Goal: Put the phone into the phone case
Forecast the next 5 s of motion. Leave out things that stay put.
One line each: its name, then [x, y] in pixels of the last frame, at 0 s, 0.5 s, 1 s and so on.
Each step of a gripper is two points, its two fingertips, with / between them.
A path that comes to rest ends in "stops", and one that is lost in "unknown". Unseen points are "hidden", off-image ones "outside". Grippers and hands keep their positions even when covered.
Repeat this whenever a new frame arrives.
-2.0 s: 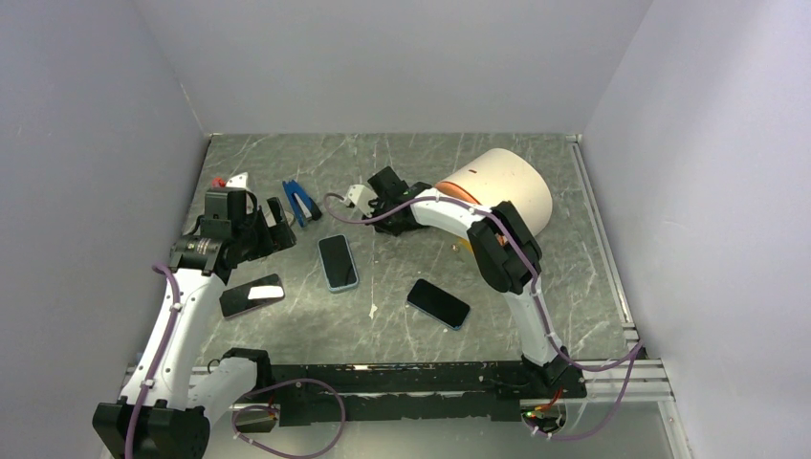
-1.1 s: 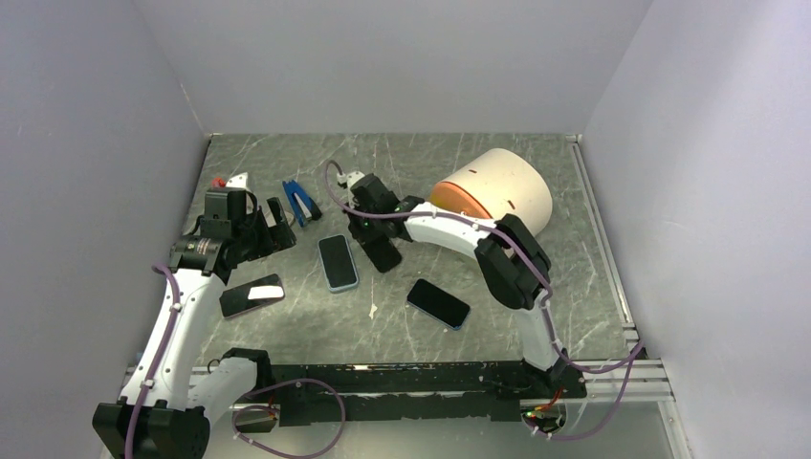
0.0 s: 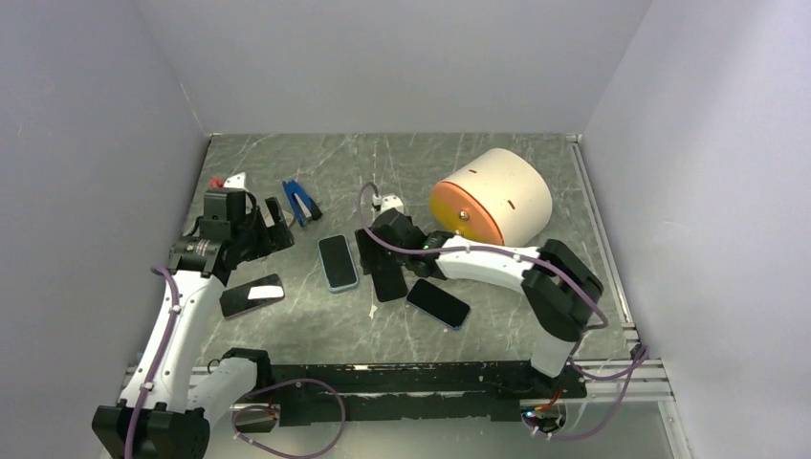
blue-edged black phone: [438, 304] [438, 304] [438, 304] [438, 304] [438, 304] [438, 304] [438, 304] [429, 298] [402, 275] [388, 259] [381, 263]
robot's right gripper: [363, 261]/[394, 252] [399, 296]/[425, 272] [417, 315]/[437, 286] [423, 317]/[442, 288] [424, 316]/[441, 289] [425, 313]/[440, 290] [426, 312]/[440, 290] [420, 307]/[435, 286] [388, 277]/[409, 262] [373, 255]/[398, 247] [364, 261]/[390, 254]

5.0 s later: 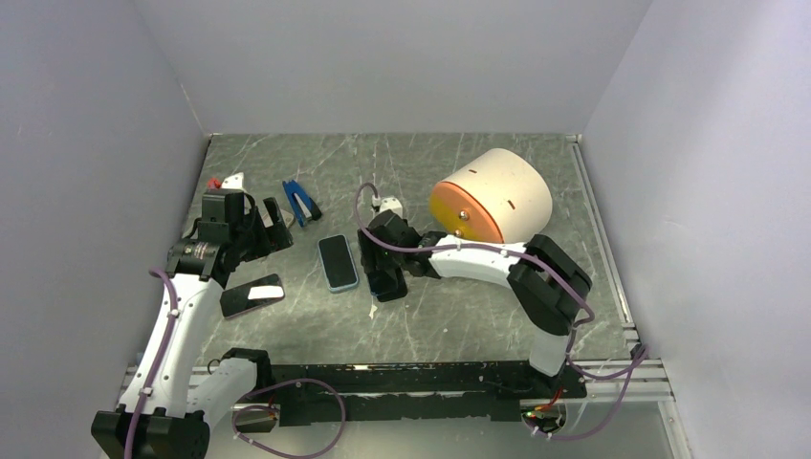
blue-edged black phone: [380, 264] [382, 265] [383, 266] [385, 269] [388, 275] [391, 279] stops
robot's right gripper: [364, 261]/[390, 255] [366, 259]/[392, 252] [370, 259]/[396, 253] [370, 262]/[397, 255] [370, 267]/[396, 260] [374, 273]/[400, 267] [377, 275]/[412, 270] stops

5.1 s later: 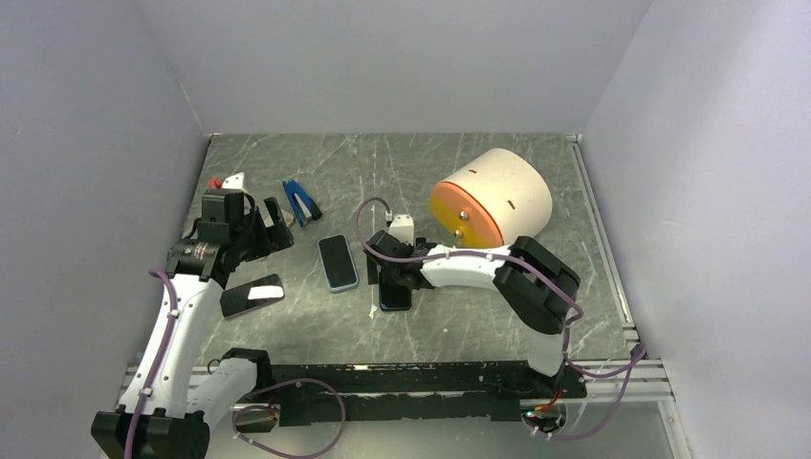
black phone case: [394, 282] [394, 282] [394, 283] [394, 286] [391, 285] [381, 276] [372, 267] [368, 265] stops
blue-edged black phone: [394, 282] [394, 282] [394, 283] [394, 286] [391, 285] [381, 276] [372, 267] [368, 265] stops
robot's left gripper: [255, 248]/[291, 236] [255, 248]/[291, 236] [255, 248]/[291, 235] [280, 249]/[311, 236] [303, 264]/[327, 249] [324, 266]/[341, 251] [339, 256]/[351, 245] [346, 256]/[355, 249] [350, 255]/[354, 251] stops
robot's right gripper: [377, 274]/[411, 271] [377, 283]/[412, 278] [379, 284]/[409, 280] [381, 288]/[410, 282] [377, 288]/[405, 279] [364, 279]/[392, 268] [356, 273]/[384, 262] [353, 268]/[380, 257] [348, 266]/[375, 256] [348, 266]/[375, 256] [353, 262]/[384, 245]

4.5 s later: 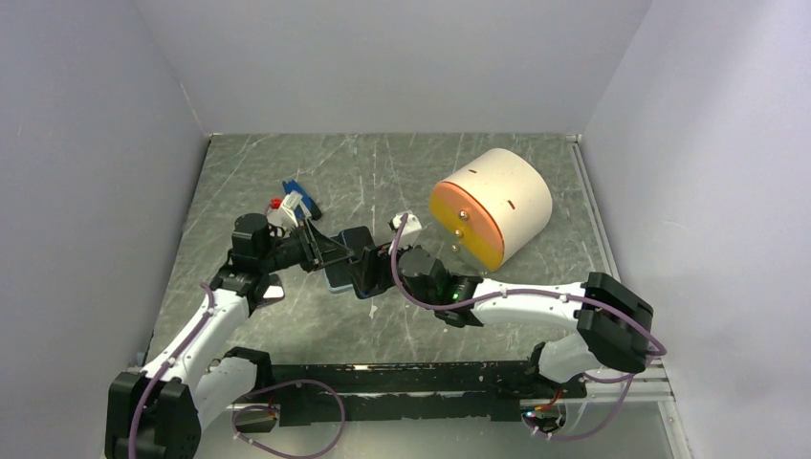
black phone case: [364, 262] [365, 262] [367, 261] [366, 260] [364, 257] [373, 241] [373, 238] [367, 253] [361, 266] [359, 271] [356, 274]
blue-edged black phone: [364, 262] [365, 262] [367, 261] [366, 260] [364, 257] [373, 241] [373, 238] [367, 253] [361, 266] [359, 271] [356, 274]
robot's right gripper: [348, 266]/[375, 256] [353, 262]/[384, 246] [383, 256]/[402, 242] [371, 267]/[374, 262] [369, 264]/[370, 263] [376, 249]/[377, 247] [376, 246]/[377, 245] [371, 261]/[372, 259] [368, 275]/[368, 274] [367, 278]/[367, 276] [363, 280]/[363, 278]

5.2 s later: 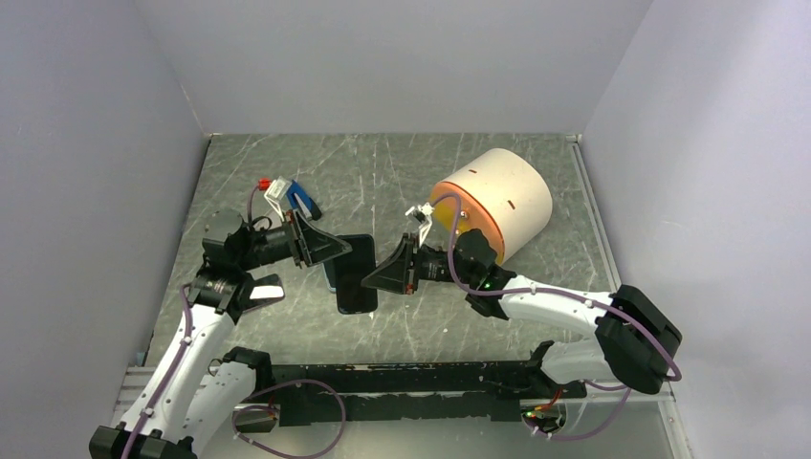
black phone case: [355, 274] [360, 250] [360, 252] [359, 255] [358, 267] [357, 271] [353, 271] [355, 266] [364, 260] [370, 260] [374, 260]
blue-edged black phone: [355, 274] [360, 250] [360, 252] [359, 255] [358, 267] [357, 271] [353, 271] [355, 266] [364, 260] [370, 260] [374, 260]
robot's left gripper: [349, 244]/[351, 245] [350, 248]/[353, 248] [353, 252]/[353, 252] [352, 254]/[353, 255] [347, 253]/[351, 252] [346, 250]/[347, 250] [342, 249]/[343, 249] [328, 252]/[338, 251] [285, 243]/[318, 239] [270, 248]/[306, 240] [268, 247]/[304, 240]
robot's right gripper: [362, 280]/[363, 278] [365, 258]/[366, 256] [363, 256]/[367, 250] [368, 244]/[368, 243] [366, 254]/[367, 254] [364, 262]/[364, 262] [360, 261]/[361, 260] [356, 260]/[358, 260] [366, 250]/[368, 249] [373, 253]/[375, 252] [376, 246]/[384, 245]

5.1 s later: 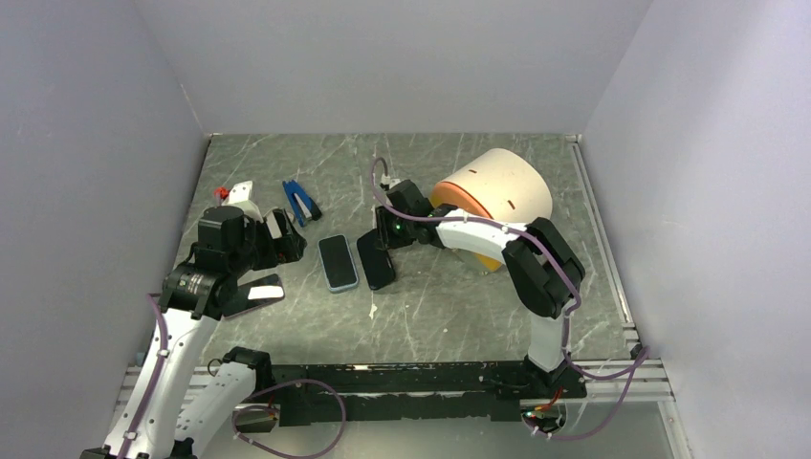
robot's left gripper: [268, 247]/[304, 240] [266, 250]/[302, 239] [263, 273]/[292, 249] [250, 267]/[266, 247] [238, 250]/[252, 232] [227, 286]/[231, 253] [246, 304]/[243, 273] [256, 308]/[252, 279] stops
robot's right gripper: [377, 246]/[386, 244] [367, 238]/[385, 233] [363, 240]/[393, 224] [378, 236]/[409, 220] [392, 238]/[423, 220] [394, 240]/[424, 222] [392, 234]/[424, 216] [393, 224]/[425, 209] [398, 231]/[429, 216] [409, 230]/[441, 212] [410, 230]/[442, 213]

